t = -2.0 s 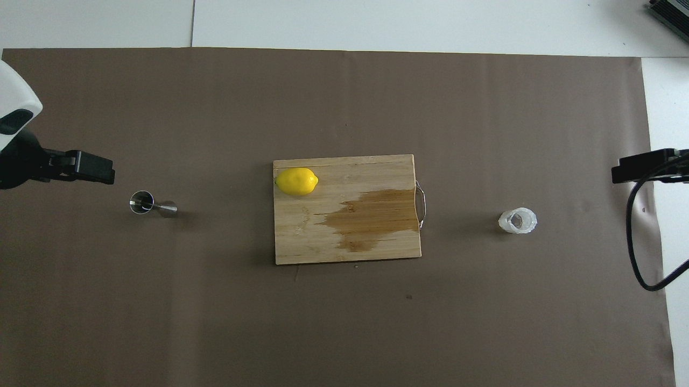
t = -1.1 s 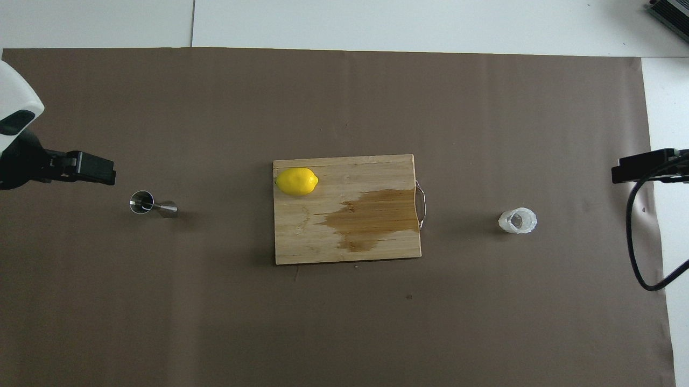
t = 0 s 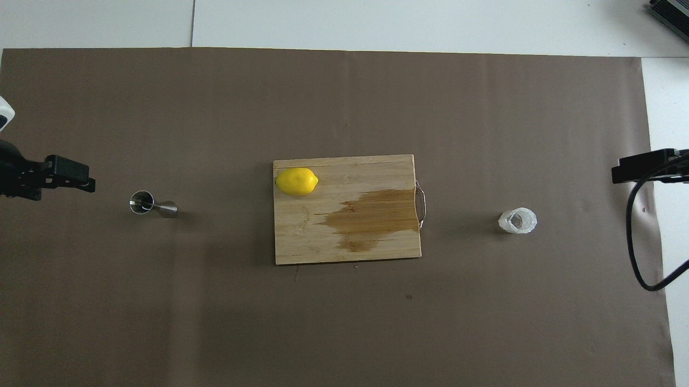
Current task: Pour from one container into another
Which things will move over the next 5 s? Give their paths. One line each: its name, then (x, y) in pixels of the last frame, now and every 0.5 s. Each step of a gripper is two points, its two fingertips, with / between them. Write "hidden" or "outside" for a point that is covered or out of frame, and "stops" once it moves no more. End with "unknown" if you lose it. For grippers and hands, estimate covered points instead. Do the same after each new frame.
robot's left gripper: (89, 188)/(40, 199) (75, 199)/(38, 228) (90, 205)/(74, 249) (101, 199)/(108, 244) (105, 205)/(121, 242) (124, 200)/(141, 234) (134, 194)/(153, 228) (134, 192)/(153, 227) (137, 188)/(157, 223) (136, 188)/(156, 222) (139, 187)/(155, 215)

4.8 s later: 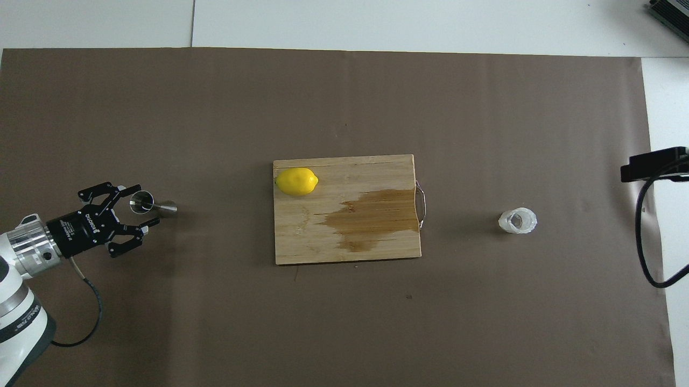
steel jigger: (153, 204) (153, 204) (153, 204) (151, 199) (185, 172) (261, 163) (325, 177) (371, 194) (386, 203) stops
robot's left gripper: (137, 187)/(155, 217) (139, 188)/(155, 214) (143, 191)/(154, 209) (145, 165)/(157, 184) (187, 142)/(198, 163) (260, 143)/(271, 165) (327, 169)/(342, 187) (365, 179)/(380, 198) (385, 191)/(397, 211) stops

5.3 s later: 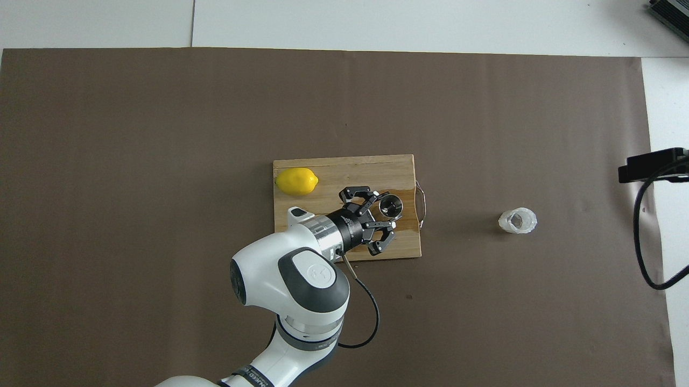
robot's left gripper: (386, 193)/(397, 212) (384, 190)/(397, 213) (374, 183)/(396, 219) (374, 168)/(400, 208) (340, 135)/(367, 175) (322, 111)/(343, 155) (321, 111)/(334, 158) (313, 121)/(312, 169) (303, 134)/(287, 176) (276, 137)/(247, 172) (246, 153)/(202, 170)
robot's right gripper: outside/(623, 174) outside/(623, 174) (685, 174)/(619, 174) (684, 174)/(617, 175) (685, 175)/(619, 176) (685, 175)/(619, 176) (685, 175)/(619, 176) (685, 175)/(619, 176) (686, 175)/(619, 176) (687, 172)/(621, 175) (659, 157)/(602, 176)

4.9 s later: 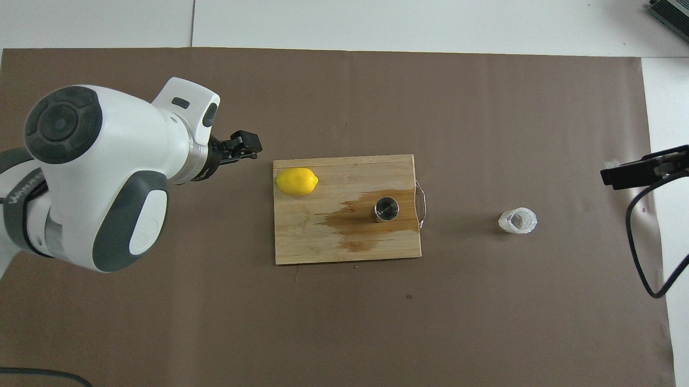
small clear glass: (518, 220) (518, 220) (518, 220) (518, 220) (518, 220) (517, 221) (518, 215) (518, 201) (500, 189) (467, 183) (446, 181)
robot's left gripper: (252, 152)/(209, 171) (189, 167)/(139, 174) (131, 182)/(77, 183) (105, 191)/(48, 194) (100, 201)/(38, 202) (97, 198)/(35, 199) (108, 200)/(46, 200) stops
robot's right gripper: (666, 158)/(607, 176) (605, 156)/(571, 193) (562, 174)/(555, 218) (538, 197)/(542, 236) (523, 203)/(528, 241) (513, 207)/(518, 243) (513, 211)/(515, 230) (518, 192)/(518, 213) (501, 182)/(500, 204) (477, 177)/(475, 200) (447, 175)/(445, 198)

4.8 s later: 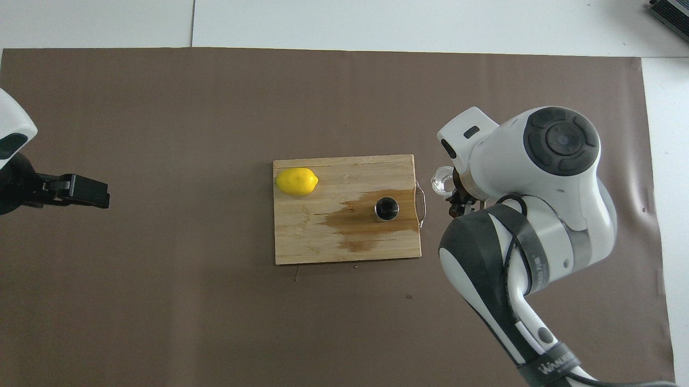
small clear glass: (446, 181) hidden hidden (425, 187) (425, 191) (422, 192) (418, 197) (416, 201) stops
robot's right gripper: (457, 175)/(454, 198) (433, 174)/(432, 198) (430, 175)/(433, 198) (423, 178)/(428, 200) (424, 181)/(430, 204) (422, 181)/(429, 204) (419, 184)/(426, 207) (418, 187)/(425, 209) stops

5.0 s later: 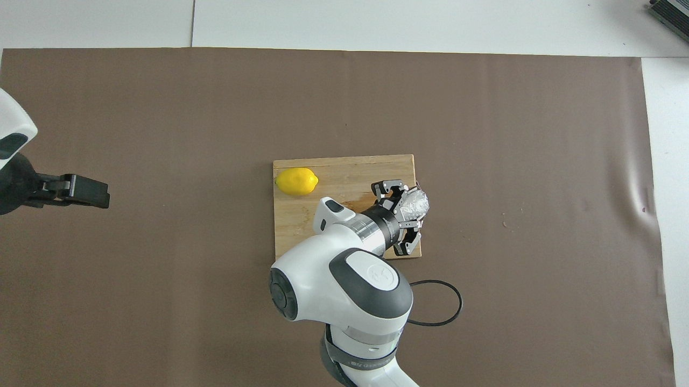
small clear glass: (412, 204) (411, 203) (409, 202) (428, 197) (451, 195) hidden (504, 177) (514, 198) (514, 208) (518, 207) (521, 207)
robot's right gripper: (415, 190)/(423, 212) (415, 189)/(422, 210) (413, 188)/(420, 209) (420, 186)/(425, 209) (450, 182)/(451, 206) (479, 176)/(479, 199) (509, 171)/(510, 193) (515, 191)/(518, 211) (514, 202)/(518, 221) (520, 194)/(526, 231) (545, 171)/(539, 210)

